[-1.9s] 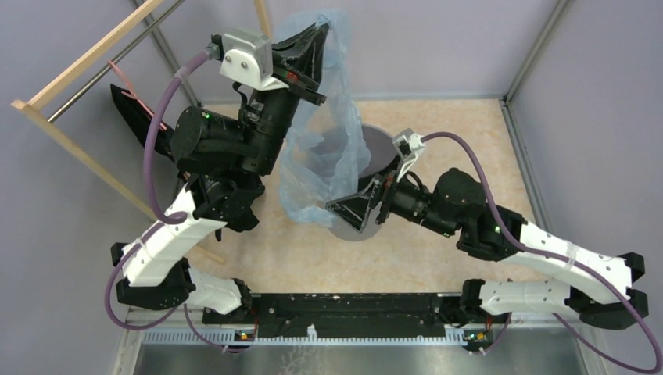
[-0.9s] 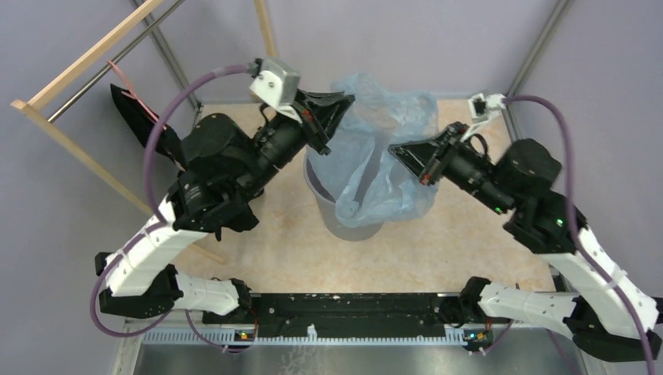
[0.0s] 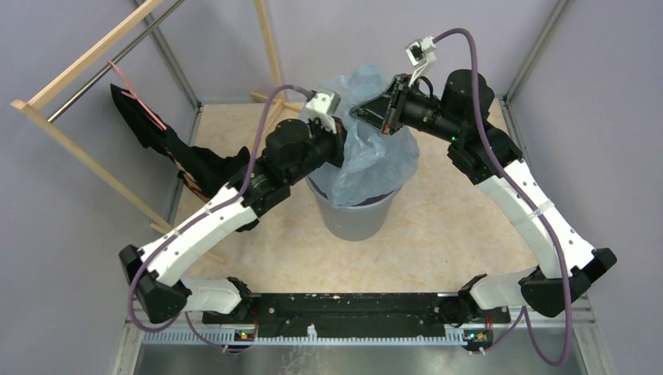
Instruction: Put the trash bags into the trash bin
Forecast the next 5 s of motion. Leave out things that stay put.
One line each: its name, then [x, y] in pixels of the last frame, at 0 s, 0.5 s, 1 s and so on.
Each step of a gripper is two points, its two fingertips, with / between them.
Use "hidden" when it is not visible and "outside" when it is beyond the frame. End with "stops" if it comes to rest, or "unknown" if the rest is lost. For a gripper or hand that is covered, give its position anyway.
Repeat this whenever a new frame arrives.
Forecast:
blue plastic trash bag: [368, 143] [378, 148] [363, 162] [362, 168] [362, 164] [354, 156] [347, 151] [361, 154] [374, 152] [363, 160] [352, 160]
grey trash bin: [354, 182] [354, 182] [354, 182] [354, 182] [354, 182] [354, 182] [355, 183] [364, 187] [370, 190] [370, 190] [362, 186]
robot's left gripper: [361, 138]/[361, 138] [373, 170]/[373, 170] [324, 160]/[324, 160] [319, 131]/[319, 131] [317, 124]/[317, 124] [311, 137]/[311, 137] [307, 136]/[307, 136] [315, 139]/[315, 139] [328, 145]/[328, 145] [332, 149]/[332, 149] [323, 145]/[323, 145]
robot's right gripper: [352, 110]/[352, 110] [359, 97]/[359, 97] [321, 142]/[321, 142] [346, 140]/[367, 129] [390, 159]/[417, 141] [359, 189]/[371, 182] [345, 173]/[360, 169] [361, 179]/[387, 171] [378, 167]/[409, 160] [354, 163]/[370, 159] [328, 175]/[341, 171]

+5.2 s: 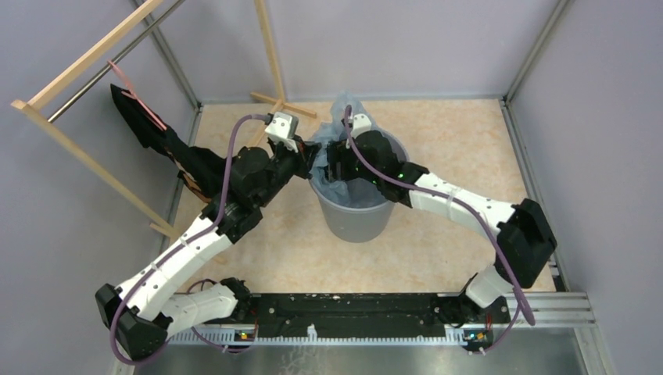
blue plastic trash bag: [347, 159] [349, 156] [349, 156] [349, 156] [350, 156] [355, 162] [358, 169] stops
robot's left gripper: [320, 144]/[320, 144] [317, 142]/[317, 142] [314, 140]/[314, 140] [314, 140]/[314, 140] [314, 141]/[314, 141] [317, 143]/[317, 143] [291, 149]/[291, 149] [274, 153]/[306, 159] [294, 184]/[320, 188] [275, 167]/[275, 167] [263, 175]/[263, 175]
robot's right gripper: [320, 167]/[340, 161] [344, 164]/[373, 157] [354, 146]/[370, 148] [349, 146]/[366, 147] [354, 147]/[357, 147] [380, 172]/[380, 172] [426, 196]/[426, 196] [427, 191]/[427, 191] [418, 192]/[419, 192] [433, 193]/[433, 193] [454, 183]/[457, 183]

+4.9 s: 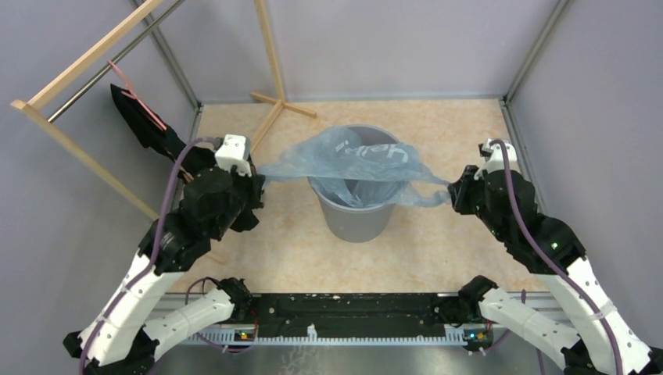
blue plastic trash bag: [358, 168] [362, 165] [363, 165] [364, 165] [372, 165] [376, 166] [371, 166] [374, 166] [373, 166] [372, 170] [368, 175]
robot's left gripper: [262, 176]/[262, 176] [267, 159]/[267, 159] [275, 156]/[275, 156] [275, 153]/[275, 153] [273, 152]/[273, 152] [273, 172]/[279, 175] [276, 181]/[300, 181] [291, 174]/[312, 161] [295, 151]/[299, 149] [297, 181]/[297, 181] [288, 206]/[288, 206]
robot's right gripper: [451, 185]/[454, 185] [458, 166]/[466, 165] [435, 188]/[467, 187] [408, 188]/[417, 194] [427, 189]/[427, 189] [430, 211]/[430, 211] [422, 205]/[422, 205] [419, 205]/[419, 205] [417, 208]/[417, 208] [426, 209]/[426, 209] [430, 212]/[431, 212]

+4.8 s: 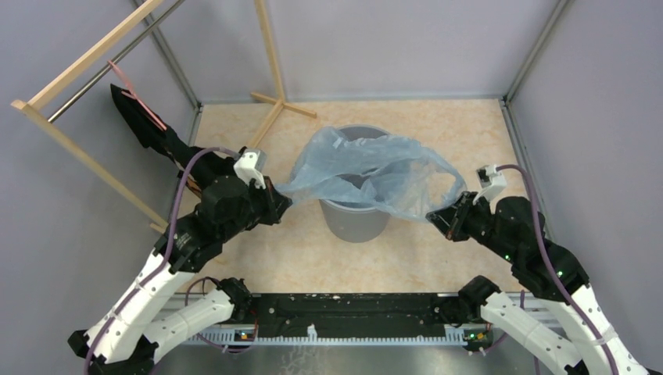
robot's left gripper: [291, 200]/[291, 200] [294, 209]/[294, 209] [273, 201]/[300, 202] [257, 182]/[288, 190] [290, 170]/[318, 185] [282, 175]/[311, 189] [294, 175]/[322, 189] [293, 179]/[320, 197] [287, 187]/[311, 202] [303, 171]/[304, 172] [323, 141]/[323, 141]
robot's right gripper: [428, 213]/[428, 213] [429, 210]/[429, 210] [420, 206]/[445, 206] [423, 174]/[457, 166] [403, 161]/[435, 147] [402, 138]/[403, 138] [396, 148]/[397, 148] [398, 148]/[403, 147] [405, 156]/[426, 150] [409, 135]/[413, 134] [407, 137]/[407, 137]

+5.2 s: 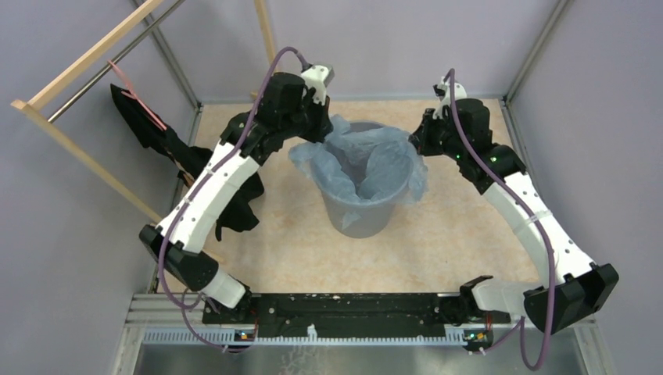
blue plastic trash bag: [363, 167] [363, 163] [362, 170] [363, 174] [362, 175] [360, 176] [360, 177] [362, 179] stops
robot's left gripper: [331, 127]/[331, 127] [319, 122]/[319, 122] [321, 167]/[321, 167] [317, 186]/[318, 186] [308, 204]/[318, 206] [296, 214]/[313, 216] [310, 226]/[317, 227] [323, 240]/[328, 241] [300, 232]/[321, 234] [296, 225]/[313, 226] [317, 235]/[324, 235]
robot's right gripper: [411, 137]/[411, 137] [410, 139]/[411, 139] [403, 165]/[405, 165] [414, 172]/[433, 173] [415, 187]/[436, 189] [415, 196]/[420, 197] [413, 197]/[417, 198] [410, 209]/[413, 210] [431, 169]/[456, 174] [379, 155]/[404, 148] [354, 149]/[364, 147]

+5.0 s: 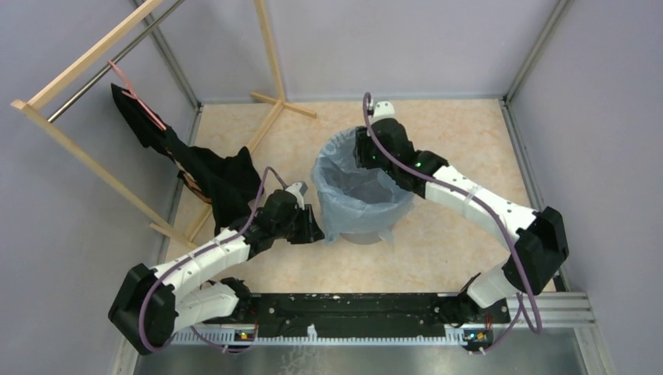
robot's right gripper: [354, 152]/[365, 150] [352, 157]/[369, 154] [339, 194]/[356, 186] [337, 219]/[347, 216] [338, 215]/[354, 209] [348, 170]/[371, 162] [359, 183]/[381, 178] [353, 167]/[379, 159] [340, 197]/[362, 189] [336, 212]/[357, 206] [338, 210]/[361, 204]

